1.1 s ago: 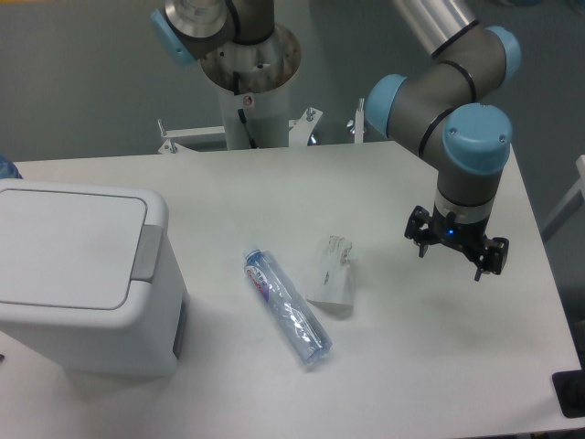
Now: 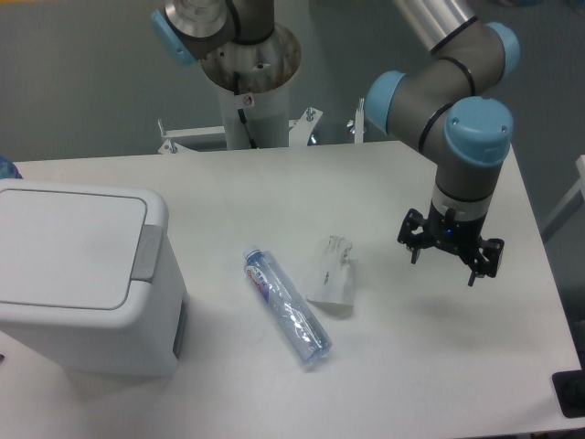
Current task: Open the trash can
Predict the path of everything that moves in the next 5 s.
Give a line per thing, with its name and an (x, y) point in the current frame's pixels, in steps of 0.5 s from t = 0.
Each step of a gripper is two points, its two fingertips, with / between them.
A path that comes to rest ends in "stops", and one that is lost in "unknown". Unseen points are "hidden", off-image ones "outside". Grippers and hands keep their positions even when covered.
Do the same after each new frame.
gripper: (469, 281)/(418, 260) (467, 288)/(406, 280) (402, 290)/(336, 278) (313, 280)/(243, 268) (238, 274)/(169, 258) (223, 273)/(155, 255) (226, 279)/(158, 261) (225, 279)/(157, 261) (276, 280)/(206, 266) (404, 279)/(340, 271) (475, 267)/(414, 258)

